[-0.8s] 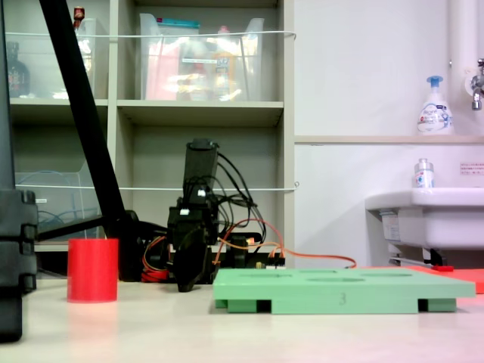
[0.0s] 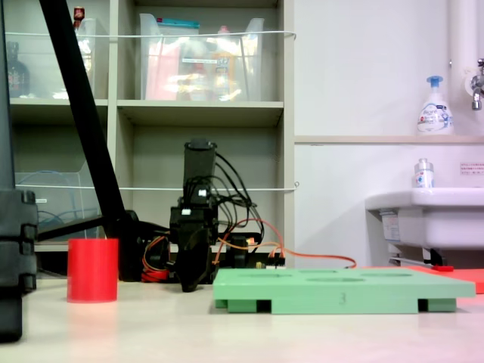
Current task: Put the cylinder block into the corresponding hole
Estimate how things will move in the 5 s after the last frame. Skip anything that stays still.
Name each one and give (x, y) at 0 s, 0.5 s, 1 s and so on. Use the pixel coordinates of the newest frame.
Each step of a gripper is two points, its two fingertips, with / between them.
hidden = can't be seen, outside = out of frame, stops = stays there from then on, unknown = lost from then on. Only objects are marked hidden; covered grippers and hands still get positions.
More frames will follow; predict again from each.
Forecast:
red cylinder block: (93, 270) (93, 270) (93, 270) (93, 270) (93, 270) (93, 270) (96, 271) (101, 271) (104, 266) (143, 200) (263, 190)
black robot gripper: (191, 290)/(185, 290) (155, 249)/(151, 250) (119, 208)/(116, 209) (136, 246)/(119, 239) (116, 257)/(97, 251) (113, 258)/(87, 252) (114, 258)/(82, 253) (118, 257)/(84, 255) (121, 252)/(85, 252) (167, 182)/(115, 190) (290, 178)/(237, 174)

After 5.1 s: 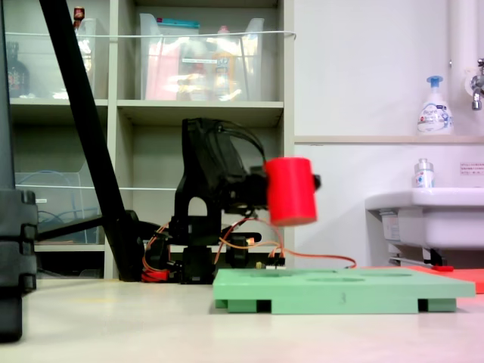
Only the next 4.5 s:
red cylinder block: (291, 191) (325, 210) (359, 229) (386, 247) (386, 260) (386, 270) stops
black robot gripper: (318, 181)/(266, 174) (351, 199)/(304, 194) (384, 217)/(342, 214) (408, 231)/(372, 232) (397, 235)/(369, 245) (382, 240)/(360, 261) (281, 209)/(266, 220) (179, 178)/(172, 178) (194, 290)/(189, 290) (194, 290)/(189, 290)

